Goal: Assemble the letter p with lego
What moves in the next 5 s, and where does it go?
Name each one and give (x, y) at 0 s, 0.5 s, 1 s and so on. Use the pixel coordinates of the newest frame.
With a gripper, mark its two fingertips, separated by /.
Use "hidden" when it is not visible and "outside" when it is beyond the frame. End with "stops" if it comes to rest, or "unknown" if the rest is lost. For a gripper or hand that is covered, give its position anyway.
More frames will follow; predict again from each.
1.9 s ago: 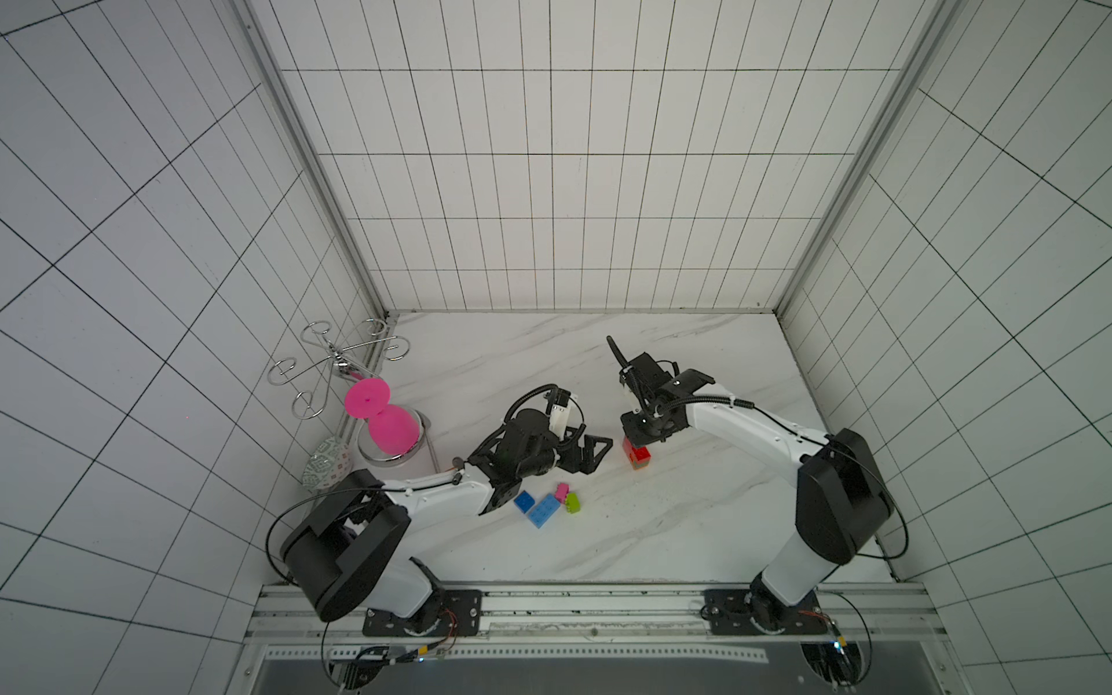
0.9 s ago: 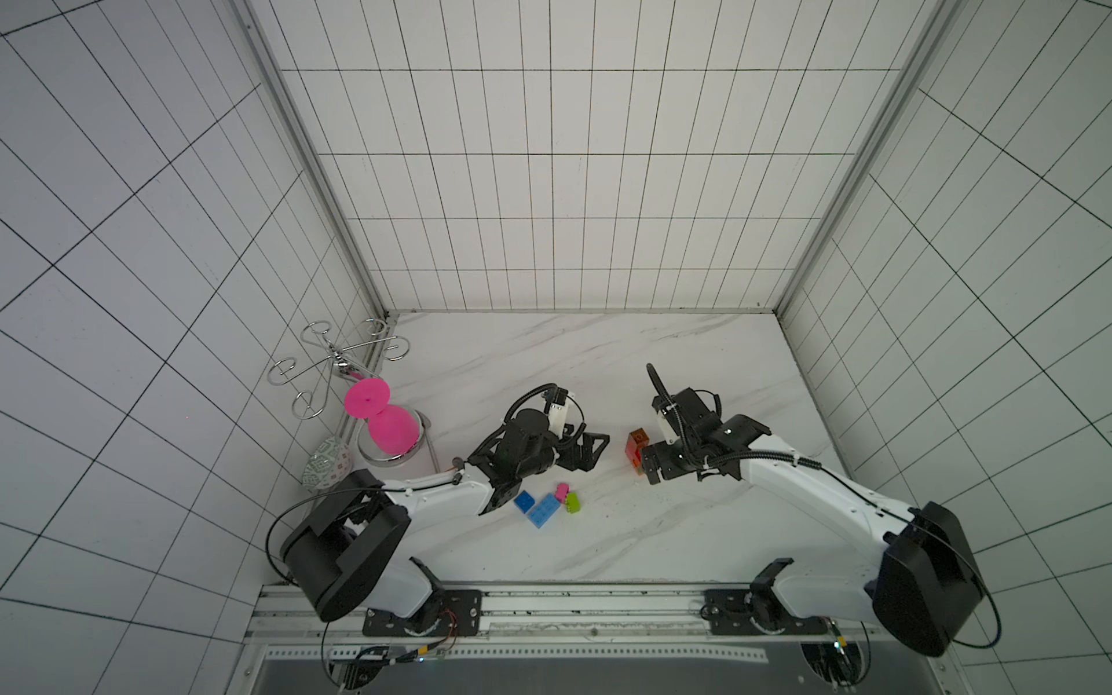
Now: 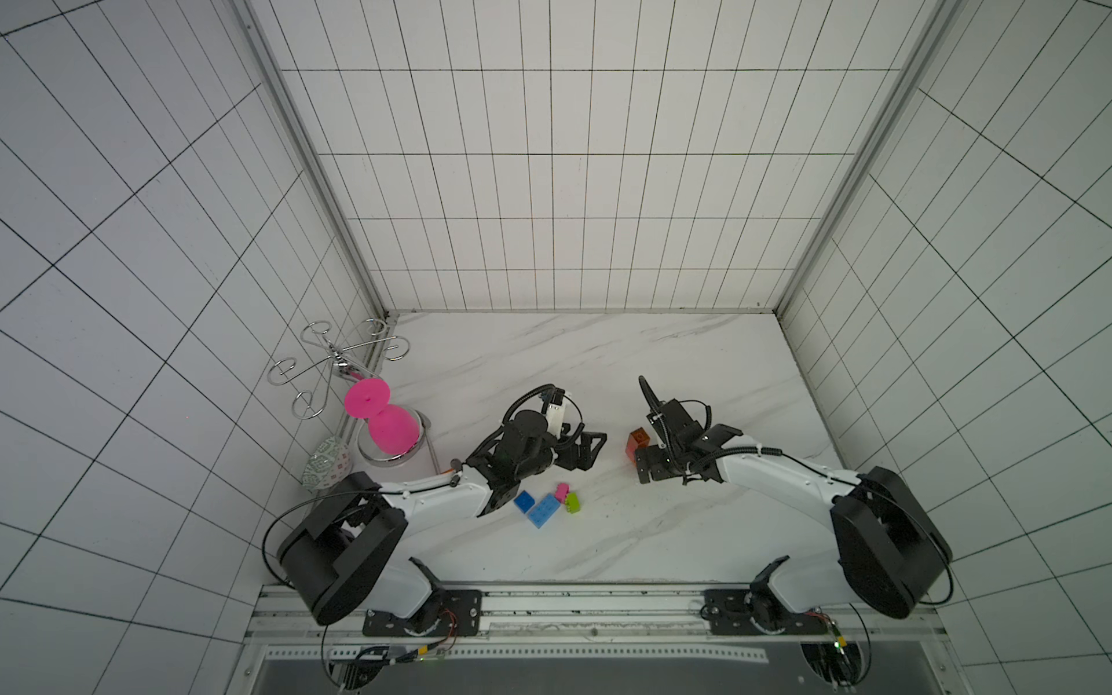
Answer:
red and orange lego assembly: (639, 448) (646, 442) (648, 440) (648, 440) (648, 440) (648, 440) (648, 441) (647, 428) (644, 407) (655, 390) (668, 383)
left gripper: (608, 434)/(601, 448) (607, 432)/(600, 447) (604, 428)/(597, 444) (595, 425)/(588, 439) (586, 420)/(580, 434) (584, 419)/(577, 433) stops
right gripper: (638, 459)/(643, 481) (654, 446)/(658, 470) (663, 428)/(666, 451) (644, 389)/(648, 408) (631, 410)/(668, 416) (628, 430)/(670, 431) (630, 440)/(666, 439) (631, 430)/(660, 430) (630, 408)/(654, 412) (644, 392)/(665, 398) (658, 385)/(678, 391)

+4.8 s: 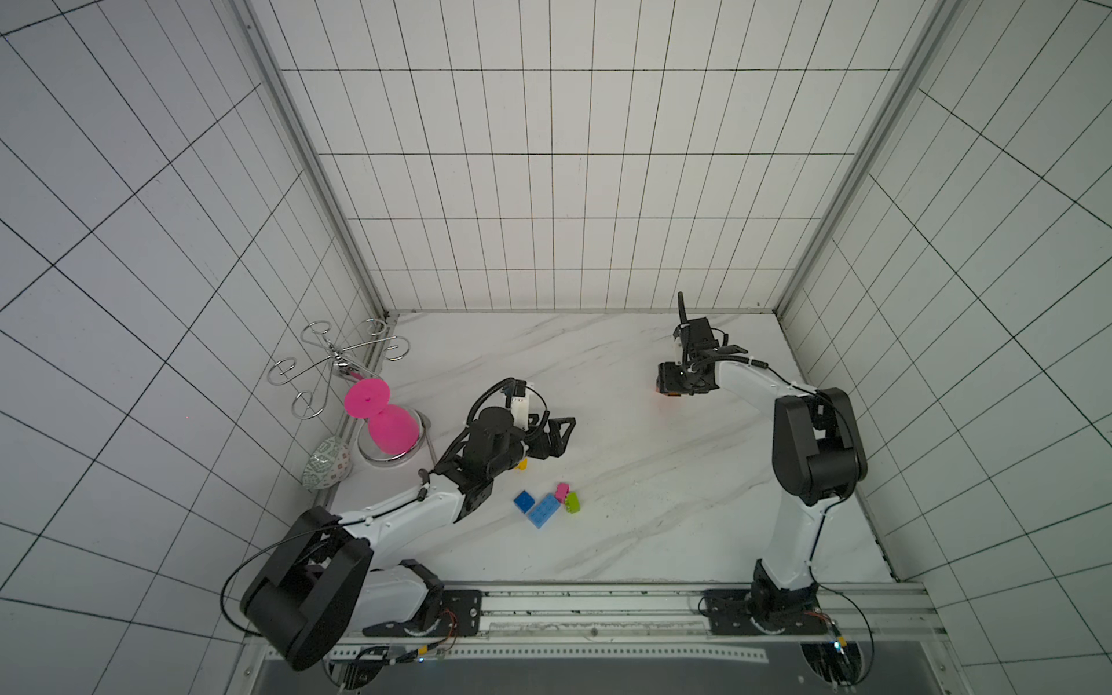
left gripper: (577, 417)/(570, 433) (577, 417)/(570, 433) (577, 417)/(571, 433) (578, 417)/(572, 433) (577, 416)/(571, 432) (558, 409)/(554, 428) (526, 403)/(527, 423) (501, 415)/(507, 436) (481, 440)/(495, 458) (473, 452)/(490, 458) (475, 458)/(491, 462)
right gripper: (659, 386)/(678, 393) (657, 383)/(678, 388) (655, 381)/(678, 387) (655, 386)/(678, 392) (655, 394)/(679, 398) (638, 408)/(654, 416) (593, 458)/(606, 474) (567, 484)/(582, 505) (571, 472)/(586, 491) stops

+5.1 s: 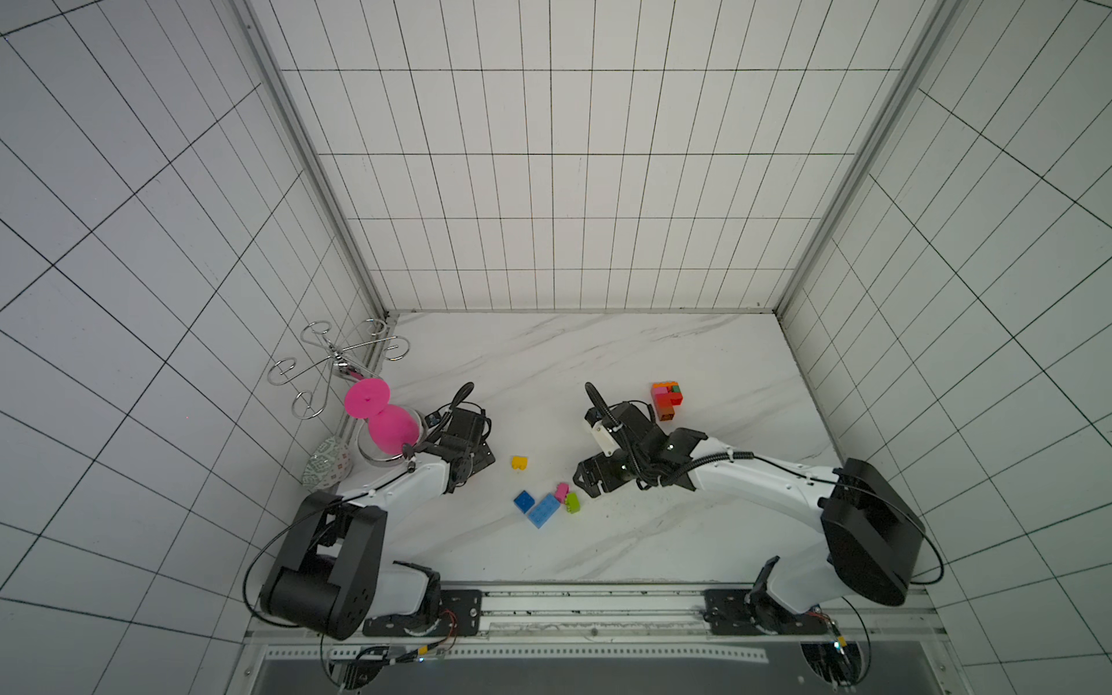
lime green lego brick: (572, 502) (572, 502) (572, 502) (572, 502) (572, 502) (582, 493) (604, 476) (617, 466) stops
left gripper: (476, 459)/(492, 462) (490, 459)/(506, 464) (504, 448)/(518, 457) (516, 443)/(532, 455) (513, 434)/(525, 457) (509, 436)/(521, 460) (559, 471)/(566, 496) (575, 485)/(582, 507) (567, 487)/(574, 505) stops
right gripper: (575, 478)/(592, 497) (577, 478)/(594, 497) (586, 476)/(603, 495) (589, 474)/(606, 493) (572, 497)/(589, 516) (579, 495)/(592, 518) (598, 477)/(612, 498) (615, 469)/(629, 490) stops

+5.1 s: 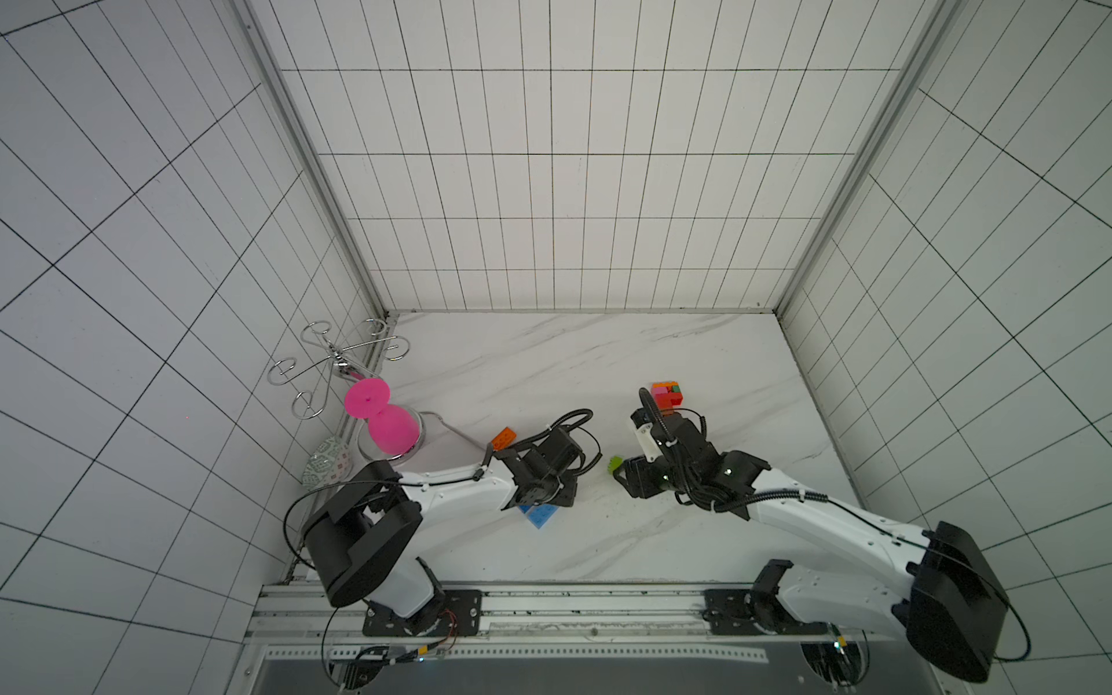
small pink lego brick: hidden hidden (586, 488) (588, 490) (589, 492) (588, 491) (586, 488) (575, 475) (542, 456) (506, 448) (488, 441)
left gripper: (563, 490)/(570, 504) (560, 478)/(563, 492) (591, 481)/(584, 492) (594, 483)/(586, 494) (596, 485)/(587, 495) (593, 480)/(585, 490) (571, 457)/(563, 468) (528, 440)/(523, 457) (489, 435)/(490, 455) (469, 431)/(474, 454) (459, 433)/(466, 455)
right gripper: (615, 476)/(632, 497) (602, 482)/(627, 505) (584, 497)/(615, 518) (584, 500)/(611, 516) (584, 502)/(605, 511) (583, 500)/(599, 504) (582, 496)/(596, 497) (569, 484)/(584, 485) (537, 464)/(552, 466) (503, 454)/(518, 458) (487, 447)/(500, 457)

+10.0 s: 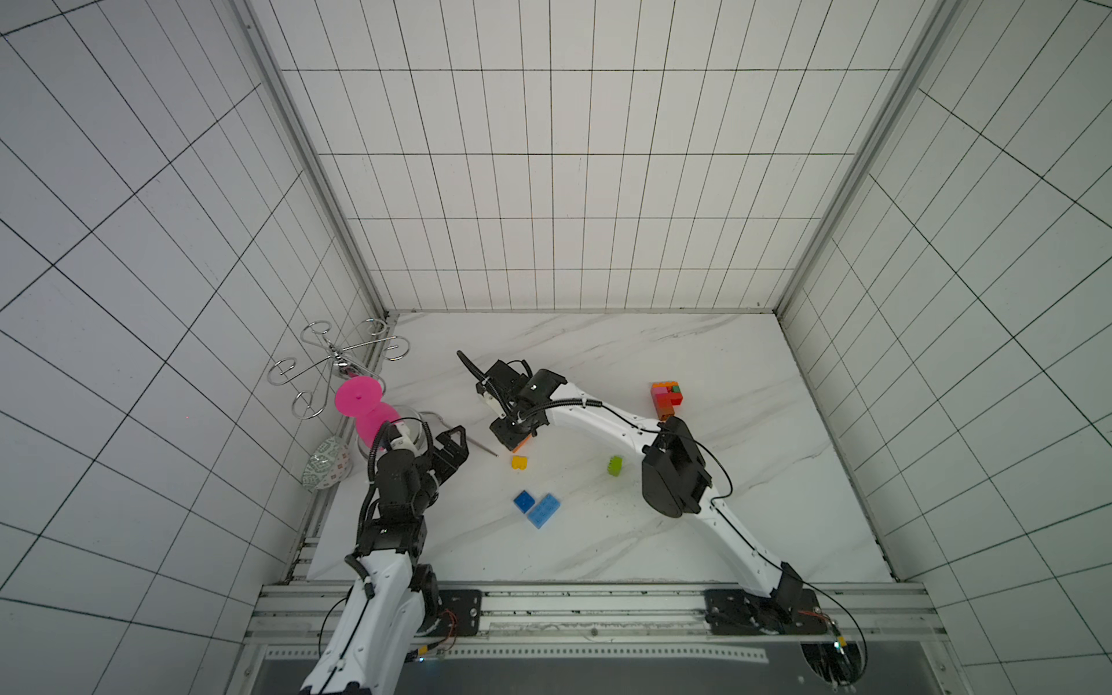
long orange lego brick: (518, 441) hidden hidden hidden (570, 447) hidden (580, 450) stops
left gripper: (462, 426)/(469, 452) (462, 426)/(469, 452) (462, 426)/(469, 452) (465, 427)/(470, 452) (474, 430)/(476, 453) (508, 433)/(506, 456) (539, 439)/(533, 462) (565, 444)/(557, 467) (555, 443)/(549, 468) (532, 443)/(528, 469) (538, 453)/(536, 479)
right gripper: (492, 431)/(511, 450) (493, 436)/(513, 453) (493, 436)/(513, 453) (503, 438)/(520, 456) (534, 440)/(550, 458) (556, 445)/(571, 465) (584, 444)/(596, 464) (617, 452)/(627, 471) (606, 458)/(617, 477) (593, 449)/(607, 468) (609, 452)/(623, 472)

